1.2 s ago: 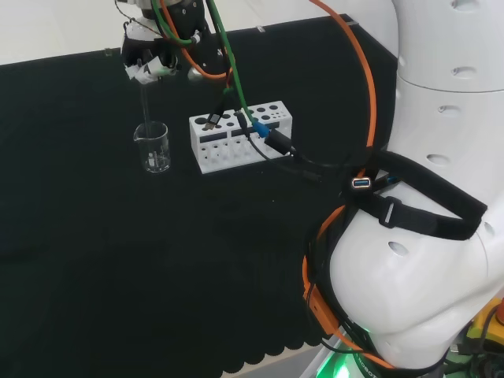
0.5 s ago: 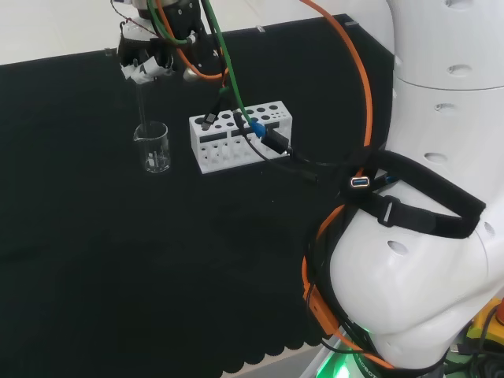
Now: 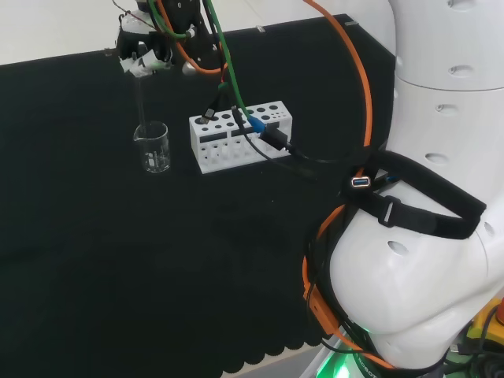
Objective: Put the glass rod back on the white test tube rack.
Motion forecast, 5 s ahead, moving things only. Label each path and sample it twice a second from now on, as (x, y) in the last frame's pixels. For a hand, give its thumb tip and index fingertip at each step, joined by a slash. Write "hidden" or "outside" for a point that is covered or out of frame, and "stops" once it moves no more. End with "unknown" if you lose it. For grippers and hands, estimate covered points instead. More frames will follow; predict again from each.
glass rod: (141, 105) (145, 93) (151, 80) (165, 64) (181, 52) (199, 46) (216, 41) (232, 38) (235, 40) (229, 45) (228, 49)
robot hand: (139, 70)/(130, 65) (144, 57)/(136, 52) (152, 44)/(143, 39) (167, 29)/(158, 23) (183, 17)/(175, 11) (202, 12)/(195, 6) (220, 8)/(212, 3) (237, 5)/(229, 0) (242, 7)/(234, 2) (235, 11)/(227, 5) (233, 15)/(225, 9)

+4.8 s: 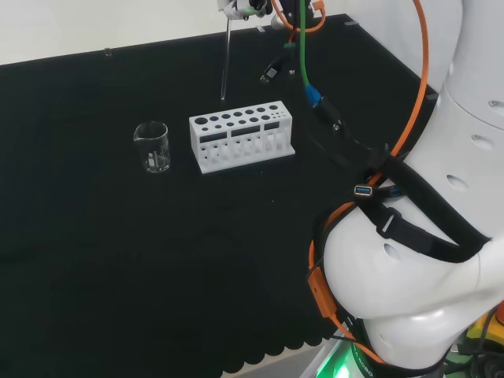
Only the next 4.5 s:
glass rod: (227, 47) (229, 52) (232, 56) (235, 59) (234, 59) (229, 61) (229, 69) (228, 77) (228, 86) (228, 93)
robot hand: (232, 13)/(224, 7) (235, 18)/(227, 11) (237, 22)/(229, 16) (240, 24)/(232, 18) (239, 24)/(231, 18) (234, 27)/(226, 20) (233, 34)/(225, 28) (232, 42)/(224, 36) (230, 51)/(223, 45) (230, 58)/(222, 53)

